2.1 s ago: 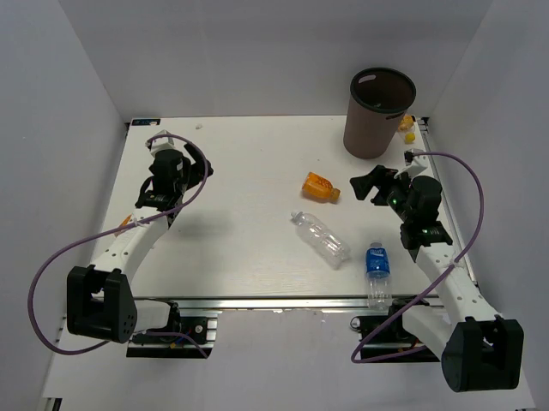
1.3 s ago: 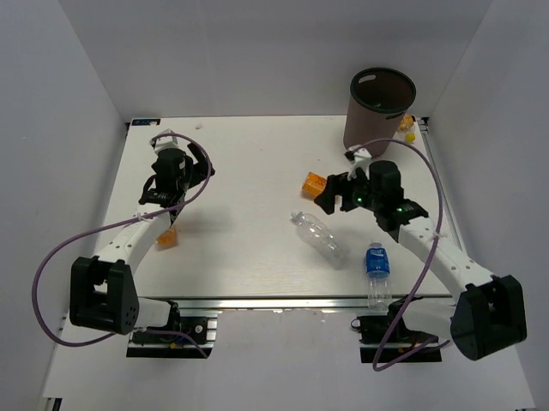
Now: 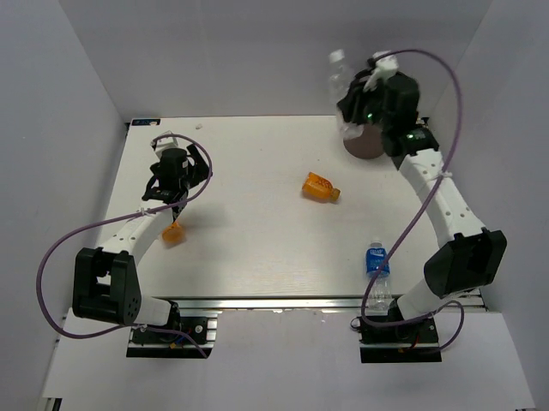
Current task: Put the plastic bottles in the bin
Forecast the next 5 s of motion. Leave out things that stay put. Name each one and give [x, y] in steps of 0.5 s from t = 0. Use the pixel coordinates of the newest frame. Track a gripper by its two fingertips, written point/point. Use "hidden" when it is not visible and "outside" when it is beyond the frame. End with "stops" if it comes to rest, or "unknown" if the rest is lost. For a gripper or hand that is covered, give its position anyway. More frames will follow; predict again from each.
clear plastic bottle: [345, 95] [380, 55] [384, 100] stops
orange juice bottle: [320, 187] [320, 187] [320, 187] [320, 188] [320, 186] [345, 137] [390, 58] hidden hidden hidden hidden
blue-label water bottle: [377, 274] [377, 274] [377, 274] [377, 274] [377, 274] [377, 274] [377, 274] [377, 274] [377, 274] [377, 274] [373, 258]
orange juice bottle: [172, 230] [159, 235] hidden [126, 224] [120, 217] [116, 211] [114, 203] [113, 195] [114, 190] [114, 193] [113, 201]
robot's right gripper: [338, 104]/[351, 102] [377, 58]/[390, 59] [362, 67]/[390, 59] [310, 178]/[324, 162] [308, 194]/[319, 182] [316, 140]/[332, 128] [381, 44]/[404, 42] [371, 64]/[398, 62] [373, 119]/[399, 124] [367, 224]/[394, 232] [361, 260]/[383, 266]

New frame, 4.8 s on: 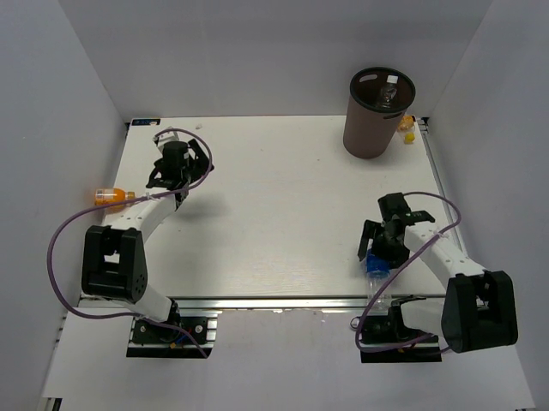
blue-label water bottle: [377, 274] [364, 223] [376, 114] [381, 73] [388, 90] [395, 97] stops
clear bottle with orange label and yellow cap: [407, 126] [407, 126] hidden hidden [407, 126] [407, 126] [407, 126] [406, 126] [405, 124] [404, 126] [420, 109]
robot's left gripper: [185, 174]/[207, 162] [183, 179]/[205, 166] [180, 177]/[202, 164] [178, 175]/[200, 162] [176, 175]/[199, 161] [177, 176]/[199, 162] [175, 172]/[198, 158] [171, 173]/[194, 159] stops
robot's right gripper: [361, 259]/[388, 266] [358, 214]/[371, 217] [363, 81]/[379, 80] [379, 46]/[396, 46] [391, 42]/[419, 42] [438, 100]/[464, 103] [405, 143]/[427, 144] [397, 138]/[419, 139] [401, 128]/[412, 128] [400, 130]/[411, 131] [417, 118]/[430, 120]

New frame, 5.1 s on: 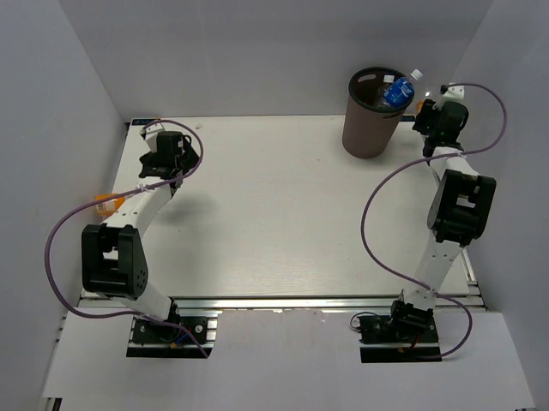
clear bottle with orange label and yellow cap: [423, 106] [433, 57] [377, 68] [367, 93] stops
orange juice bottle: [114, 203] [113, 199] [113, 196] [113, 200] [112, 201] [115, 202] [118, 201] [176, 173] [245, 152] [259, 158] [263, 160]
robot's left gripper: [167, 172]/[190, 158] [171, 174]/[194, 160] [175, 174]/[197, 159] [170, 176]/[191, 161] [124, 198]/[137, 174] [96, 216]/[101, 190] [107, 211]/[110, 193] [136, 185]/[142, 168] [238, 151]/[251, 141] [255, 160]/[266, 149] [255, 159]/[267, 149]
robot's right gripper: [420, 116]/[432, 118] [428, 77]/[443, 76] [374, 81]/[386, 79] [365, 72]/[388, 69] [385, 90]/[415, 88] [389, 107]/[419, 106] [392, 117]/[422, 116] [352, 130]/[377, 118] [273, 166]/[289, 152] [261, 165]/[277, 157] [272, 169]/[290, 159]

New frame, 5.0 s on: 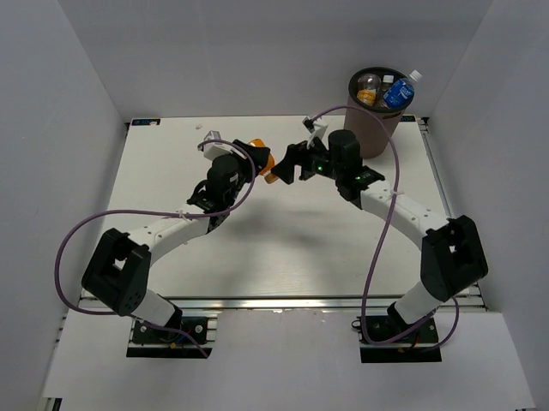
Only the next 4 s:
orange juice bottle: [262, 160] [265, 158] [267, 157] [271, 153] [329, 96] [368, 75] [377, 82] [367, 88] [365, 91]
robot's left gripper: [255, 159]/[267, 149] [258, 157]/[270, 146] [265, 157]/[277, 147] [263, 155]/[277, 144] [238, 136]/[258, 121] [190, 143]/[208, 124] [186, 148]/[204, 128] [184, 148]/[202, 129] [171, 156]/[191, 136]
robot's right gripper: [272, 169]/[290, 159] [277, 162]/[294, 150] [270, 169]/[282, 159] [268, 168]/[277, 162] [309, 124]/[319, 121] [370, 87]/[383, 88] [374, 98]/[389, 99] [367, 94]/[393, 95] [368, 112]/[395, 112]

